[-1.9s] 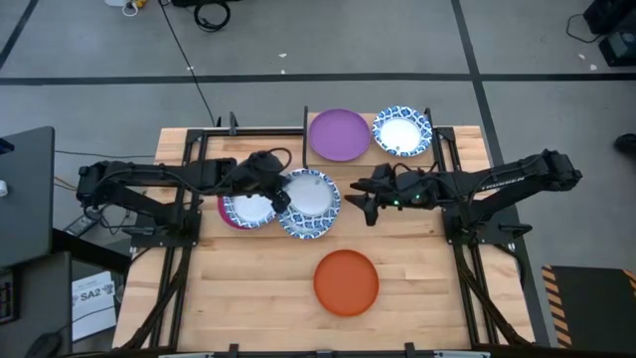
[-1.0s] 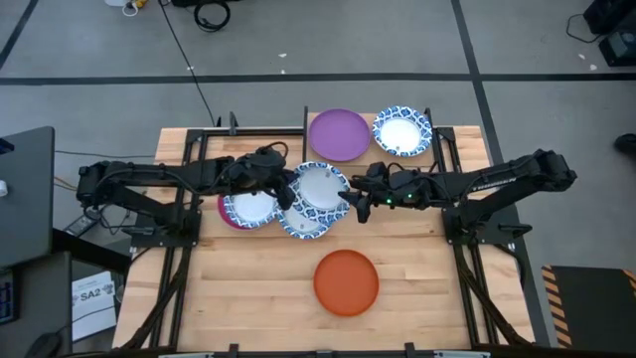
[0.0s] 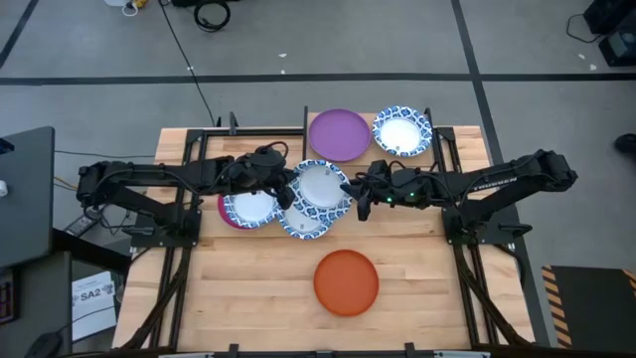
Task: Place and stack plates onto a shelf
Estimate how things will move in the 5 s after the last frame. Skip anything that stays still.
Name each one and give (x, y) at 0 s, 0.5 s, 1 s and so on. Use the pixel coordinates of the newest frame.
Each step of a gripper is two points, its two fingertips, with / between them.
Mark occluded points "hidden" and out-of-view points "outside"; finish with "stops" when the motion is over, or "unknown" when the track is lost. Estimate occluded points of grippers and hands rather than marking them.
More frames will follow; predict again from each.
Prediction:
blue patterned paper plate: (321, 188) (320, 190) (322, 185) (337, 163) (370, 133) (404, 116) (409, 118) (412, 119) (407, 121) stops
robot's left gripper: (299, 174)/(299, 174) (298, 172)/(301, 176) (294, 167)/(298, 174) (280, 166)/(284, 172) (277, 168)/(280, 175) stops
robot's right gripper: (340, 187)/(342, 184) (340, 187)/(341, 185) (342, 178)/(343, 176) (359, 158)/(360, 156) (401, 127)/(402, 127) (430, 120)/(431, 120) (433, 123)/(434, 124) (435, 125)/(435, 125) (429, 126)/(430, 126) (428, 126)/(429, 127) (425, 121)/(430, 124)

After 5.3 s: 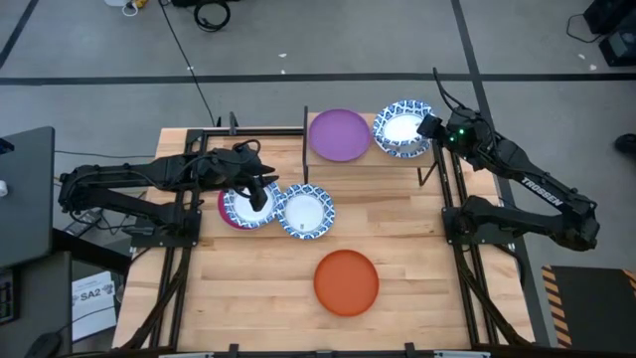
robot's left gripper: (275, 170)/(278, 176) (275, 170)/(278, 176) (275, 170)/(278, 176) (275, 170)/(278, 176) (275, 170)/(278, 176) (275, 170)/(278, 176) (275, 170)/(278, 176) (275, 170)/(278, 176) (271, 181)/(274, 187) (271, 210)/(271, 217) (280, 219)/(278, 228)
robot's right gripper: (423, 121)/(430, 125) (421, 123)/(432, 125) (426, 140)/(439, 138) (430, 147)/(443, 144) (435, 144)/(448, 142) (425, 143)/(434, 140) (401, 153)/(408, 146) (368, 175)/(373, 164) (353, 196)/(358, 185) (345, 203)/(349, 191) (344, 203)/(348, 191)

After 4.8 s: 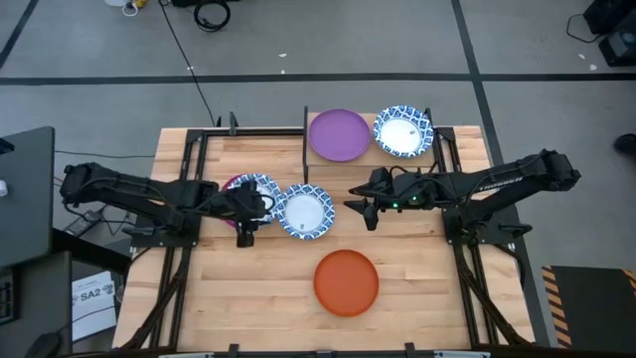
blue patterned paper plate: (305, 211) (305, 211) (305, 211) (305, 211) (301, 208) (304, 206) (310, 205) (317, 207) (322, 207) (322, 203) (326, 199)
robot's left gripper: (271, 215)/(271, 222) (289, 221)/(286, 234) (292, 223)/(286, 235) (292, 223)/(288, 230) (291, 225)/(290, 227) (291, 223)/(290, 224) (301, 221)/(300, 222) (308, 222)/(307, 223) (309, 227)/(309, 229) (311, 223)/(311, 224) (314, 220)/(314, 221)
robot's right gripper: (344, 203)/(349, 192) (343, 202)/(348, 191) (344, 203)/(348, 191) (344, 203)/(348, 191) (344, 203)/(348, 191) (344, 203)/(348, 191) (344, 202)/(348, 191) (353, 190)/(361, 187) (354, 196)/(362, 196) (349, 194)/(357, 193) (349, 194)/(356, 193)

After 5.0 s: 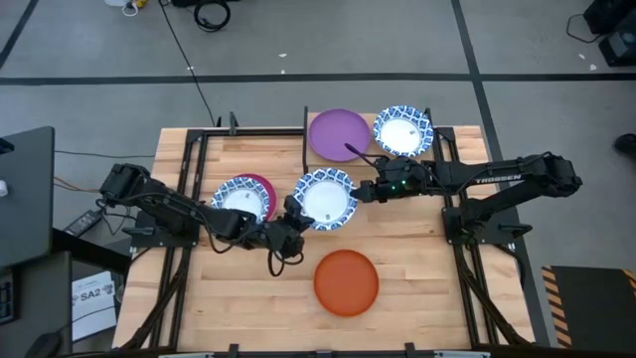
blue patterned paper plate: (326, 199) (327, 199) (327, 199) (327, 200) (327, 199) (332, 187) (339, 167) (347, 146) (375, 131) (408, 118) (412, 117)
robot's right gripper: (349, 194)/(356, 193) (350, 194)/(355, 193) (351, 194)/(354, 193) (352, 193)/(353, 193) (353, 193)/(353, 193) (350, 188)/(351, 188) (353, 173)/(353, 173) (374, 145)/(374, 145) (412, 131)/(412, 131) (437, 128)/(437, 128) (436, 130)/(436, 130)

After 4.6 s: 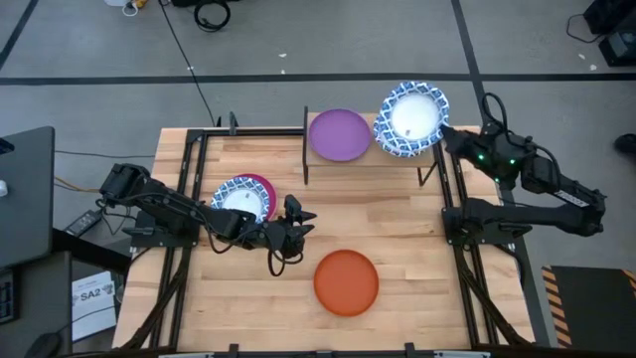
blue patterned paper plate: (414, 115) (412, 117) (409, 119) (407, 121) (406, 125) (406, 127) stops
robot's right gripper: (440, 126)/(440, 126) (435, 130)/(435, 130) (430, 130)/(430, 130) (426, 134)/(426, 134) (426, 133)/(427, 134) (426, 130)/(429, 135) (422, 132)/(431, 135) (421, 137)/(433, 136) (423, 147)/(437, 143) (420, 141)/(433, 136) (415, 131)/(427, 125)

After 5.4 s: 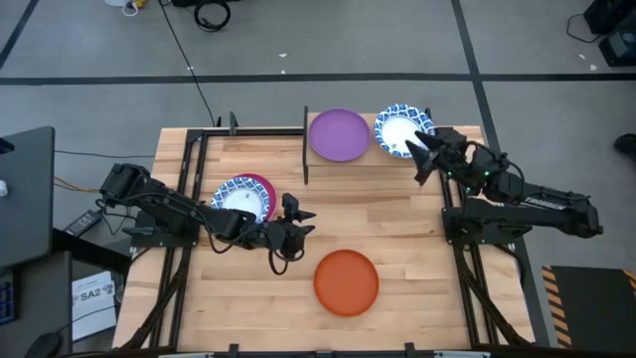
orange plate: (346, 282) (346, 282) (346, 282) (346, 282) (346, 282) (346, 282) (348, 281) (350, 284) (337, 282) (314, 271) (297, 247)
robot's left gripper: (316, 215)/(315, 226) (316, 215)/(315, 226) (316, 215)/(315, 226) (316, 215)/(315, 226) (316, 215)/(315, 226) (316, 215)/(315, 226) (316, 215)/(315, 226) (313, 217)/(314, 229) (281, 217)/(282, 231) (235, 220)/(235, 233) (227, 220)/(227, 233)
robot's right gripper: (405, 141)/(414, 132) (386, 160)/(392, 149) (363, 196)/(366, 183) (352, 238)/(354, 223) (352, 253)/(354, 241) (354, 261)/(357, 249) (356, 258)/(357, 254) (354, 256)/(355, 256) (344, 255)/(344, 254) (321, 244)/(321, 243) (308, 209)/(308, 208)

